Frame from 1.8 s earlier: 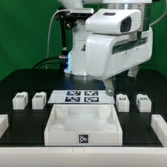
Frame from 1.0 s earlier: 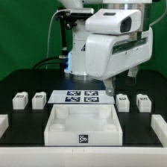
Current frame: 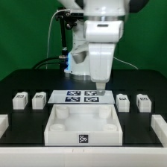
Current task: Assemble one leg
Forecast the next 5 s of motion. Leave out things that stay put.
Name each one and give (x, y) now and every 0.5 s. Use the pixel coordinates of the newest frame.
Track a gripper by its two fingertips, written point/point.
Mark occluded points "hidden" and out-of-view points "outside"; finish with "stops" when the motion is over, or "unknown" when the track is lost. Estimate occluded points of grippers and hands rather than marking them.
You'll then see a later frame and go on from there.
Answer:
white square tabletop: (83, 124) (83, 124) (85, 124) (87, 124) (91, 125) (106, 129) (124, 133) (126, 133) stops
gripper: (98, 95)/(97, 86) (85, 114)/(82, 103) (84, 116)/(81, 107) (82, 112)/(82, 111) (82, 112)/(82, 111) (104, 118)/(104, 117) (117, 121)/(117, 120) (117, 122)/(116, 119) (118, 127)/(115, 115) (118, 127)/(115, 114) (126, 101)/(130, 93)

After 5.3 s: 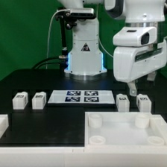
white table leg with tags: (144, 103) (144, 103) (144, 103) (144, 103) (144, 103) (144, 103) (144, 103) (147, 103) (147, 102) (144, 82) (147, 79)
gripper: (136, 95)/(149, 88) (133, 94)/(156, 90) (133, 96)/(157, 94) (133, 96)/(156, 95) (136, 100)/(159, 99) (137, 103)/(159, 103) (139, 104)/(158, 104) (143, 104)/(154, 104) (142, 104)/(153, 103) (138, 81)/(150, 81) (142, 78)/(154, 76)

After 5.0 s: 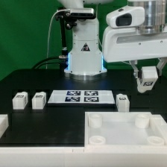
white table leg with tags: (147, 79) (148, 87) (148, 94) (149, 101) (154, 108) (159, 115) (158, 121) (156, 122) (155, 122) stops
gripper: (142, 78)/(154, 76) (147, 62)/(163, 60) (148, 66)/(163, 64) (139, 97)/(154, 96) (150, 102)/(165, 101) (153, 109)/outside (152, 114)/(166, 113) (149, 118)/(163, 116) (141, 120)/outside (140, 120)/outside (137, 114)/outside

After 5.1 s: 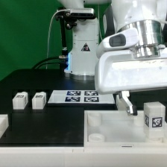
white table leg with tags: (154, 122) (154, 122) (154, 122) (155, 122) (155, 123) (157, 125) (158, 125) (158, 125) (158, 125) (158, 124) (158, 123)
gripper: (137, 115)/outside (139, 116)/outside (139, 120)/outside (148, 117)/(164, 116) (146, 117)/(162, 119) (149, 116)/(156, 122) (149, 113)/(162, 125) (147, 114)/outside (140, 123)/outside (155, 122)/(165, 122) (161, 122)/(161, 122)

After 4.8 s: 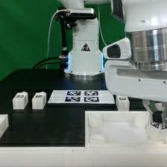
gripper: (159, 122)/(160, 122) (160, 122)/(161, 123) (151, 117)/outside (144, 123)/outside (143, 125)/outside (150, 122)/(165, 121) (149, 122)/(163, 125) (152, 121)/(159, 126) (154, 118)/(163, 129) (148, 119)/outside (134, 127)/outside

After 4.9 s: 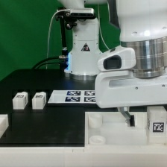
gripper: (135, 126)/outside (145, 125)/(160, 125) (152, 125)/(164, 129) (157, 125)/(159, 131) (158, 125)/(159, 131) (152, 117)/outside (145, 115)/outside (137, 124)/outside (142, 124)/(165, 123) (149, 122)/(163, 125) (156, 122)/(159, 128)

